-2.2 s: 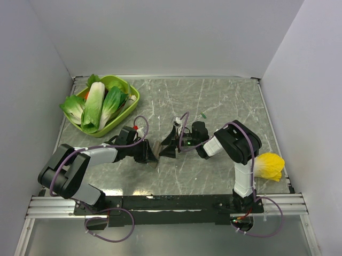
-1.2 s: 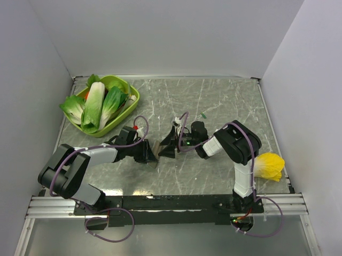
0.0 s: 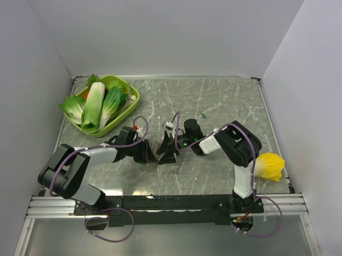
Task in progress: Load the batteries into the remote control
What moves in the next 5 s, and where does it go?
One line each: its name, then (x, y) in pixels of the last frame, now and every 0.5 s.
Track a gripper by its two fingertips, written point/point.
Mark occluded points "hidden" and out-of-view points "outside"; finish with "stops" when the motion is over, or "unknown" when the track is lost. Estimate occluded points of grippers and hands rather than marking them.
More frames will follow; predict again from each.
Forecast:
grey-beige remote control: (154, 154) (152, 145) (149, 139) (150, 141) (159, 149) (161, 147) (160, 145) (158, 146) (151, 149) (146, 147) (146, 148)
robot's left gripper: (154, 162)/(156, 161) (152, 156)/(154, 155) (151, 147)/(153, 147) (152, 147)/(154, 147) (144, 147)/(153, 148) (145, 133)/(153, 131) (152, 143)/(157, 142) (155, 146)/(155, 146) (147, 149)/(147, 149) (142, 146)/(142, 146) (141, 146)/(142, 146)
robot's right gripper: (158, 163)/(157, 153) (155, 137)/(165, 132) (148, 140)/(162, 140) (141, 139)/(151, 138) (149, 147)/(155, 143) (155, 154)/(157, 146) (153, 153)/(155, 143) (154, 155)/(155, 146) (153, 154)/(159, 139) (150, 142)/(163, 140) (145, 143)/(158, 142)

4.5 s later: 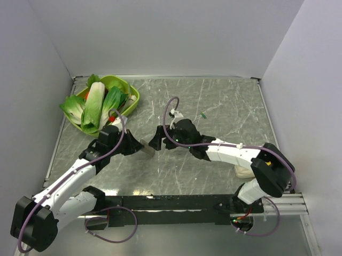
robot's right gripper: (150, 143)/(163, 141) (145, 144)/(157, 142) (143, 144)/(155, 143) (144, 143)/(156, 143) (142, 143)/(154, 143) (142, 142)/(154, 143) (144, 141)/(155, 142) (143, 142)/(155, 143) (142, 143)/(154, 143) (141, 141)/(155, 140) (143, 141)/(157, 140)

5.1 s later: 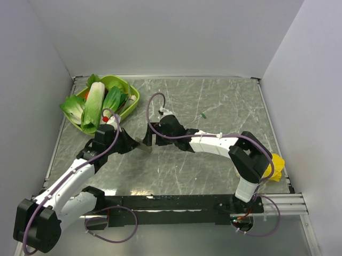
grey-beige remote control: (143, 145) (145, 148) (148, 150) (151, 151) (153, 150) (158, 142) (157, 139) (156, 139) (157, 139) (154, 139) (155, 143)
robot's left gripper: (137, 144)/(138, 144) (139, 147)/(140, 147) (144, 150)/(144, 150) (145, 149)/(146, 149) (138, 140)/(148, 142) (144, 130)/(150, 144) (154, 135)/(158, 148) (154, 134)/(157, 141) (147, 125)/(153, 127) (149, 125)/(156, 124) (145, 129)/(153, 133)
robot's right gripper: (144, 141)/(158, 140) (160, 152)/(173, 148) (152, 156)/(157, 141) (148, 162)/(151, 148) (149, 159)/(151, 150) (153, 151)/(155, 141) (155, 146)/(159, 136) (152, 147)/(157, 138) (152, 145)/(158, 135) (152, 145)/(158, 136) (150, 148)/(155, 138)

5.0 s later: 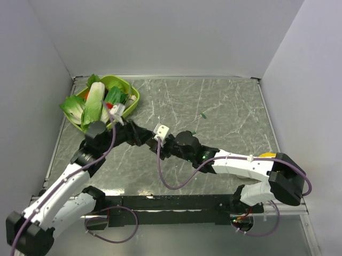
grey-beige remote control: (154, 142) (157, 146) (158, 149) (157, 152) (157, 150) (155, 150) (155, 151) (155, 150) (156, 148) stops
robot's left gripper: (146, 129)/(155, 132) (148, 135)/(151, 150) (157, 140)/(156, 157) (156, 144)/(155, 159) (156, 144)/(155, 157) (156, 144)/(155, 158) (156, 145)/(155, 157) (155, 144)/(156, 156) (156, 140)/(158, 152) stops
robot's right gripper: (150, 147)/(156, 138) (152, 153)/(155, 141) (154, 159)/(154, 147) (153, 160)/(154, 148) (152, 159)/(153, 147) (152, 160)/(152, 148) (151, 161)/(151, 149) (158, 142)/(168, 129) (155, 140)/(166, 133) (153, 142)/(164, 135) (152, 142)/(163, 134)

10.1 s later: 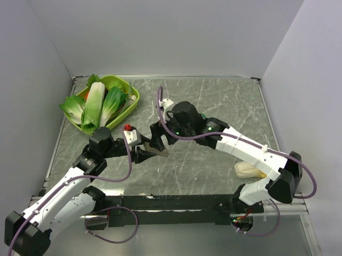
grey-beige remote control: (156, 149) (155, 147) (157, 143) (159, 146) (160, 148) (163, 151) (167, 157) stops
robot's left gripper: (153, 142)/(156, 152) (152, 140)/(155, 151) (153, 136)/(156, 148) (158, 141)/(158, 153) (158, 142)/(159, 154) (140, 130)/(152, 143) (125, 148)/(138, 142) (124, 150)/(137, 143) (124, 151)/(137, 144) (127, 156)/(139, 149) (126, 156)/(139, 149)
robot's right gripper: (151, 145)/(164, 134) (162, 151)/(176, 142) (170, 159)/(180, 149) (167, 160)/(169, 142) (165, 159)/(164, 148) (172, 158)/(173, 148) (175, 163)/(175, 153) (175, 165)/(175, 150) (163, 153)/(175, 141) (157, 157)/(172, 149) (155, 155)/(170, 148)

